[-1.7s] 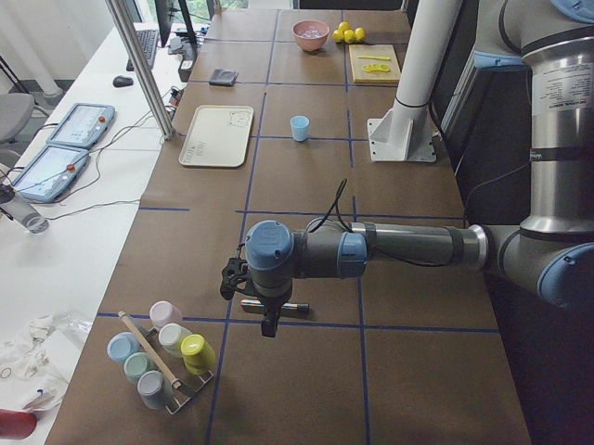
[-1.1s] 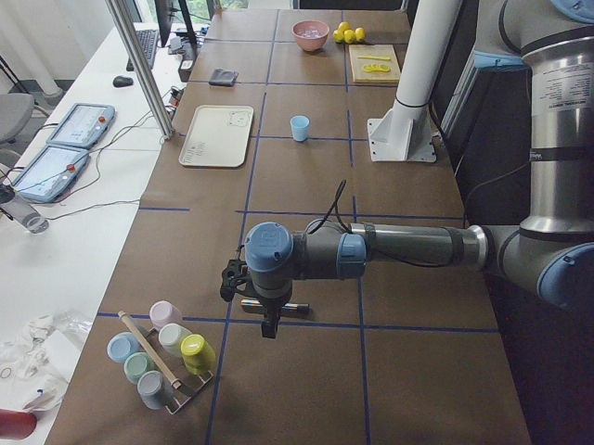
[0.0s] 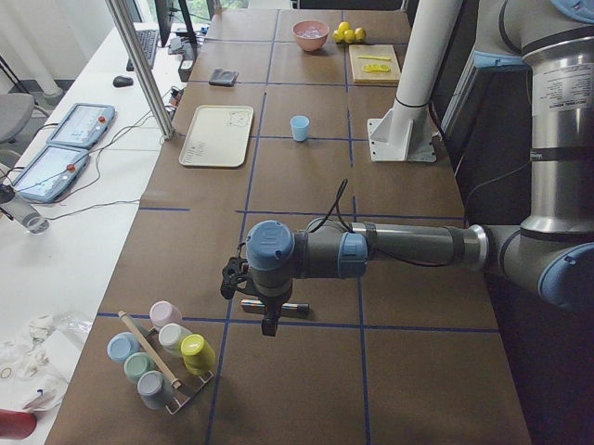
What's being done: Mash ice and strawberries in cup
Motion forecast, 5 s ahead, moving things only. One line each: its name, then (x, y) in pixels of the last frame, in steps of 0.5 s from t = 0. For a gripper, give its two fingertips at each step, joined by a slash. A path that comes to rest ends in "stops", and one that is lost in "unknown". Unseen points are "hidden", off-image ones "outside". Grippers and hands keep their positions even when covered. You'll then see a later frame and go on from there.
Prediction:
robot's right gripper: (295, 10)/(293, 3) (300, 17)/(296, 12) (302, 24)/(299, 19) (304, 30)/(301, 26) (305, 34)/(303, 31) (307, 35)/(304, 33) stops

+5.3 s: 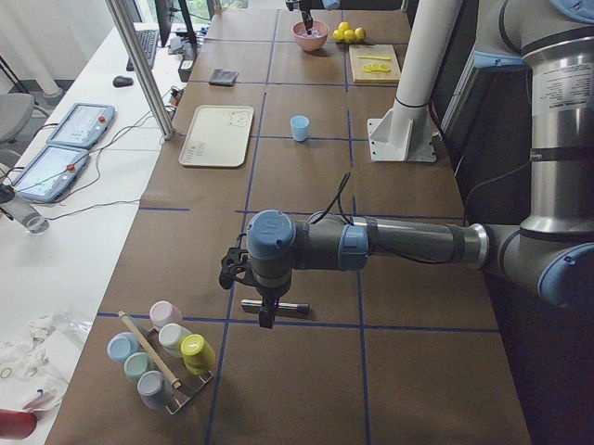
ice cube: (309, 34) (301, 23) (294, 15) (288, 42) (283, 70) (288, 87) (295, 102) (302, 116) hidden hidden hidden
robot's right gripper: (310, 37)/(308, 34) (307, 32)/(305, 31) (293, 15)/(292, 14) (274, 23)/(273, 21) (280, 73)/(280, 71) (297, 107)/(297, 104) (300, 116)/(300, 113) (301, 118)/(301, 114) (301, 119)/(301, 112) (300, 118)/(299, 106) (295, 86)/(294, 73)

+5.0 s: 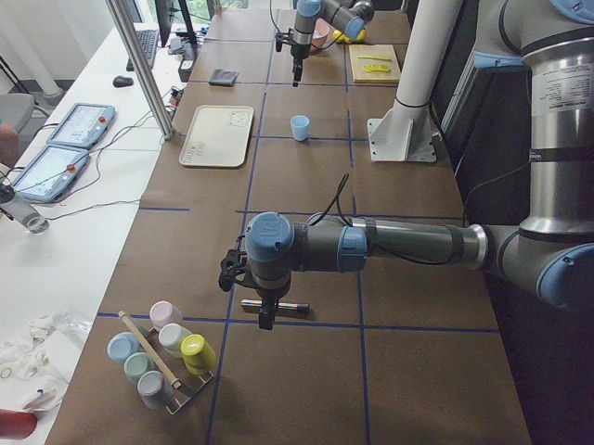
robot's right gripper: (295, 86)/(294, 73) (294, 43)/(290, 30) (297, 14)/(293, 3) (299, 14)/(298, 7) (300, 20)/(301, 13) (307, 25)/(308, 19) (311, 29)/(311, 24) (311, 30)/(312, 26) stops

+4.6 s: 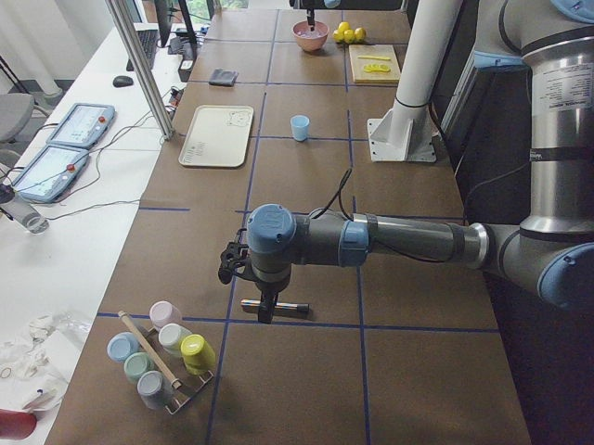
ice cube: (312, 32) (310, 31) (308, 29) (297, 16) (294, 53) (292, 93) (299, 113) hidden hidden hidden hidden
robot's right gripper: (313, 33)/(314, 28) (313, 33)/(313, 29) (310, 30)/(310, 28) (297, 18)/(296, 16) (275, 46)/(275, 44) (287, 95)/(287, 92) (303, 117)/(303, 114) (301, 119)/(301, 116) (299, 121)/(299, 114) (297, 119)/(298, 107) (284, 82)/(285, 71)

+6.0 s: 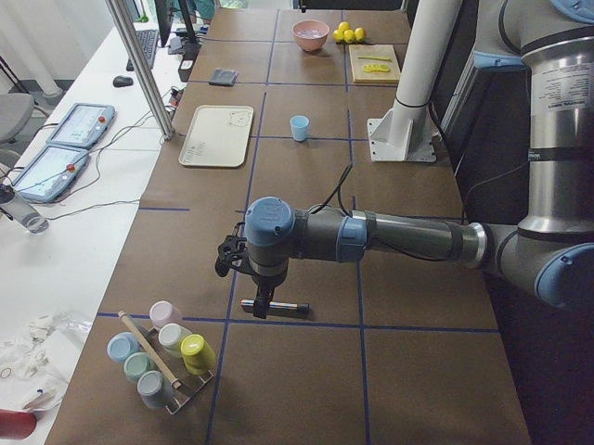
ice cube: hidden hidden hidden hidden hidden (316, 36) (315, 35) (315, 34) (308, 36) (293, 41) (286, 55)
robot's right gripper: (304, 14)/(301, 7) (311, 18)/(309, 10) (311, 28)/(310, 20) (315, 36)/(314, 28) (316, 38)/(316, 31) (316, 38)/(316, 32) (316, 38)/(316, 33) (316, 37)/(316, 34) (311, 29)/(311, 27) (292, 27)/(291, 25) (286, 60)/(286, 58)

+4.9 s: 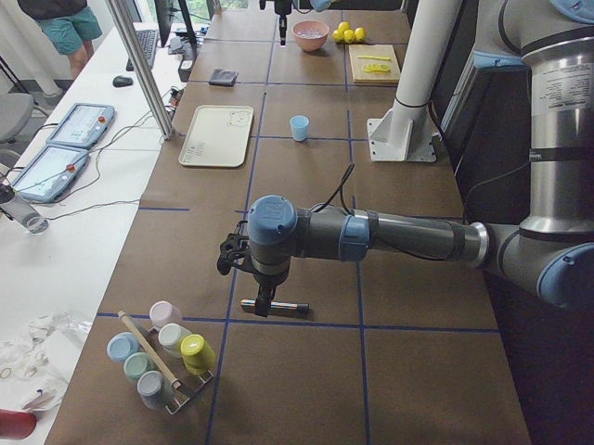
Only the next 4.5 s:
ice cube: (283, 44) (294, 84) (298, 107) (300, 118) hidden hidden hidden hidden hidden hidden
robot's left gripper: (265, 310)/(275, 276) (266, 312)/(276, 279) (266, 313)/(275, 279) (266, 313)/(275, 279) (265, 313)/(275, 279) (262, 305)/(272, 272) (265, 270)/(270, 241) (283, 249)/(283, 224) (295, 250)/(292, 227) (294, 255)/(292, 233)
robot's right gripper: (284, 49)/(284, 47) (295, 88)/(295, 86) (299, 114)/(299, 111) (300, 120)/(300, 117) (298, 122)/(299, 111) (286, 99)/(288, 87) (269, 52)/(269, 41) (272, 21)/(269, 11) (279, 12)/(276, 3) (281, 12)/(278, 3)

